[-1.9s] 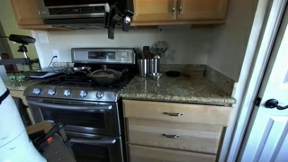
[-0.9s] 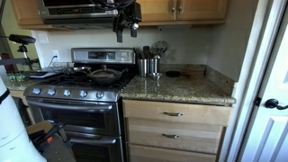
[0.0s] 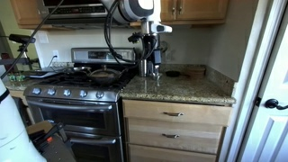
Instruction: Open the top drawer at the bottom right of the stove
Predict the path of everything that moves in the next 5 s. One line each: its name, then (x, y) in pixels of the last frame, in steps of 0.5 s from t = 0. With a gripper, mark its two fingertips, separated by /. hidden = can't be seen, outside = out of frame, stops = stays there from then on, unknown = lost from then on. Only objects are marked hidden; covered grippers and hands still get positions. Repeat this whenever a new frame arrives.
gripper: (157, 73)/(151, 70) (158, 73)/(153, 70) (163, 84)/(159, 78) (173, 98)/(169, 91) (174, 100)/(171, 93) (176, 112)/(173, 104) (176, 122)/(175, 113) (176, 121)/(175, 113) (176, 122)/(176, 113) (178, 120)/(178, 110) (176, 120)/(175, 109)

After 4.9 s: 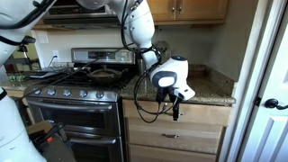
wooden spice drawer with metal handle: (176, 113) (176, 113) (176, 113) (176, 113) (176, 113) (176, 113) (177, 114) (177, 114) (178, 118) (179, 122) (179, 123)
gripper: (176, 120)/(175, 109) (175, 121)/(175, 111) (175, 125)/(176, 114) (175, 125)/(175, 114) (175, 126)/(175, 115) (176, 126)/(176, 115) (177, 126)/(176, 115) (178, 129)/(177, 117) (182, 136)/(179, 123) (182, 148)/(180, 132) (179, 136)/(176, 120)

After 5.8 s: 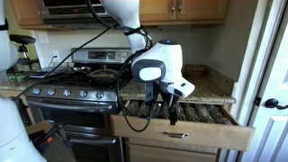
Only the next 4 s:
wooden spice drawer with metal handle: (180, 125) (180, 125) (180, 125) (180, 125) (180, 126) (181, 130) (182, 135) stops
gripper: (173, 124)/(170, 110) (172, 121)/(170, 110) (174, 127)/(172, 117) (176, 135)/(175, 125) (177, 136)/(176, 127) (176, 143)/(176, 136) (175, 154)/(177, 147) (176, 145)/(177, 137) (180, 122)/(181, 114)

